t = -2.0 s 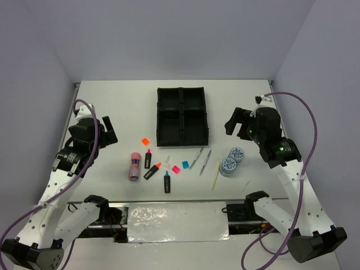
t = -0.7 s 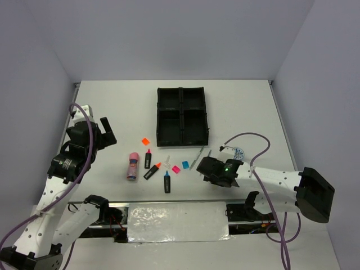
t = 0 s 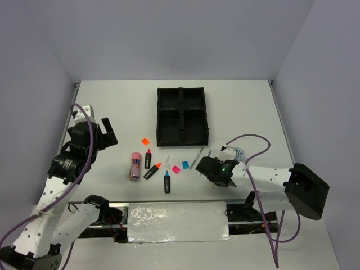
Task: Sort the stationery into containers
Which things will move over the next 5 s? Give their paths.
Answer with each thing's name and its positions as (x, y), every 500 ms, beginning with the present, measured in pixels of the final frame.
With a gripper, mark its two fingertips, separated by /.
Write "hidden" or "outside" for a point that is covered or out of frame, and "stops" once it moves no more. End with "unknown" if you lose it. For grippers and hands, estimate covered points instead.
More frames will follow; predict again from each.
yellow pen: (216, 176) (213, 176) (208, 162) (221, 161) (224, 161) (224, 161) (224, 161) (223, 161) (222, 161) (221, 161) (200, 159)
clear pen cap: (168, 159) (168, 159) (168, 159) (168, 159) (168, 159) (168, 159) (168, 159) (168, 159) (168, 159) (168, 159) (170, 135)
robot's left gripper: (91, 138)/(112, 133) (92, 138)/(113, 133) (108, 134)/(128, 127) (155, 148)/(172, 143) (163, 154)/(175, 150) (162, 155)/(173, 155) (164, 155)/(172, 157) (163, 157)/(170, 158) (166, 157)/(169, 157) (170, 157)/(172, 157) (172, 128)/(173, 127)
robot's right gripper: (213, 175)/(217, 176) (214, 175)/(215, 176) (208, 158)/(210, 159) (222, 159)/(223, 159) (223, 159)/(225, 159) (225, 160)/(227, 161) (223, 160)/(225, 161) (222, 161)/(224, 161) (221, 161)/(223, 161) (220, 160)/(221, 160) (197, 160)/(198, 160)

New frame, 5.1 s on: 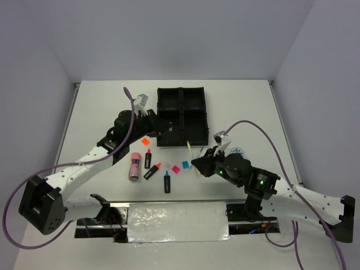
yellow pen: (193, 159) (177, 154) (173, 152) (172, 152) (173, 151) (173, 151) (173, 150) (172, 146) (171, 143) (169, 139) (167, 135)
clear pen cap: (170, 128) (167, 127) (166, 127) (167, 127) (167, 128) (167, 129) (167, 129) (167, 127) (165, 125) (162, 122) (161, 119)
robot's right gripper: (192, 161)/(193, 160) (176, 155)/(177, 155) (172, 155)/(173, 154) (172, 154)/(173, 153) (172, 153)/(173, 152) (172, 153)/(173, 152) (173, 151)/(174, 150) (171, 147)/(172, 146) (170, 142)/(171, 141) (169, 140)/(170, 139) (167, 138)/(168, 137)

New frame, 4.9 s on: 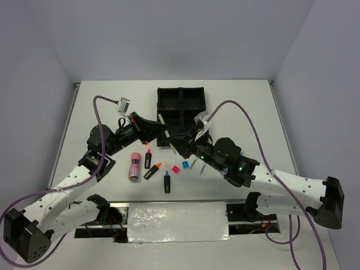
yellow pen: (167, 134) (168, 136) (169, 138) (169, 138) (169, 138) (167, 132) (164, 126) (173, 127) (192, 111) (195, 120) (194, 125)
clear pen cap: (161, 118) (163, 120) (166, 122) (166, 123) (166, 123) hidden hidden hidden hidden hidden hidden
robot's left gripper: (167, 125)/(167, 125) (169, 127)/(169, 127) (169, 127)/(172, 132) (161, 115)/(168, 125) (164, 114)/(169, 120) (167, 114)/(168, 115) (164, 108)/(166, 109) (148, 107)/(167, 107) (124, 117)/(147, 116) (122, 135)/(144, 137) (123, 136)/(145, 138)
robot's right gripper: (168, 137)/(169, 136) (158, 137)/(163, 131) (158, 140)/(159, 139) (159, 140)/(160, 138) (158, 140)/(159, 139) (157, 134)/(159, 132) (153, 129)/(155, 127) (165, 131)/(166, 130) (191, 114)/(192, 114) (193, 121)/(195, 121) (189, 124)/(197, 125)

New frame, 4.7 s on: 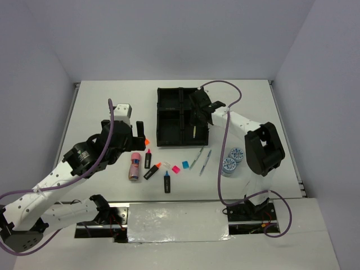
blue pen: (205, 163) (205, 163) (205, 163) (205, 163) (205, 163) (206, 159) (209, 153) (215, 156) (216, 158) (215, 159) (214, 160)
robot's left gripper: (122, 135)/(144, 137) (123, 136)/(145, 138) (121, 135)/(143, 137) (122, 136)/(144, 138) (123, 136)/(145, 139) (134, 142)/(154, 142) (159, 151)/(167, 147) (170, 154)/(176, 151) (168, 158)/(174, 155) (164, 161)/(170, 158) (164, 161)/(170, 158)
robot's right gripper: (193, 124)/(195, 124) (189, 123)/(198, 124) (200, 138)/(209, 140) (200, 156)/(208, 158) (205, 159)/(208, 160) (206, 157)/(206, 157) (212, 150)/(212, 150) (217, 152)/(217, 152) (217, 155)/(217, 155) (215, 156)/(215, 156) (215, 157)/(215, 157)

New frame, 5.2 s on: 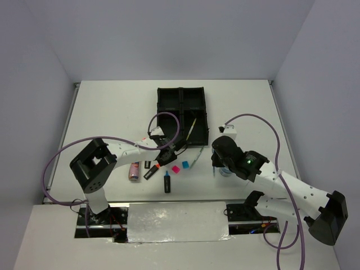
blue pen: (214, 161) (214, 161) (213, 161) (211, 160) (200, 163) (181, 167) (174, 162) (173, 161) (173, 160) (174, 158) (175, 155)
clear pen cap: (167, 164) hidden (168, 164) hidden hidden (173, 137) (170, 137) (169, 137) (169, 137) (171, 138) (173, 137)
robot's left gripper: (164, 162)/(170, 159) (166, 162)/(171, 160) (171, 161)/(173, 160) (171, 160)/(172, 159) (174, 144)/(176, 143) (173, 137)/(174, 137) (169, 137)/(170, 137) (168, 136)/(169, 137) (169, 137)/(170, 137) stops
robot's right gripper: (214, 157)/(214, 157) (214, 158)/(214, 158) (215, 159)/(215, 159) (212, 157)/(212, 157) (199, 160)/(199, 160) (180, 165)/(180, 165) (173, 159)/(173, 159) (172, 159)/(172, 159) (173, 158)/(173, 158) (173, 155)/(173, 155) (175, 150)/(175, 150)

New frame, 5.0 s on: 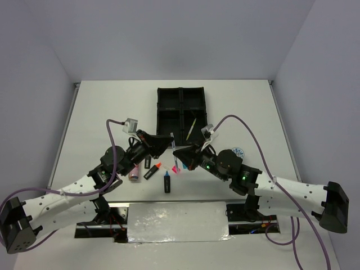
blue pen: (175, 155) (174, 152) (173, 149) (174, 150) (174, 151) (174, 152) (173, 151) (172, 147) (171, 144) (171, 144) (184, 123)
clear pen cap: (173, 137) (172, 136) (171, 134) (173, 135) (175, 137) (174, 137) hidden hidden hidden hidden (190, 101)
robot's left gripper: (172, 137)/(173, 138) (171, 135)/(176, 138) (174, 139)/(175, 140) (176, 142)/(177, 144) (178, 144)/(178, 146) (174, 131)/(182, 143) (173, 126)/(179, 133) (177, 130)/(178, 131) (173, 128)/(174, 129) (168, 127)/(170, 129) (130, 107)/(152, 102)
robot's right gripper: (175, 150)/(175, 150) (173, 145)/(173, 145) (170, 148)/(173, 145) (161, 158)/(166, 150) (164, 155)/(168, 149) (166, 152)/(167, 151) (164, 153)/(165, 152) (164, 149)/(165, 148) (164, 146)/(165, 144) (163, 148)/(165, 146) (182, 126)/(184, 126)

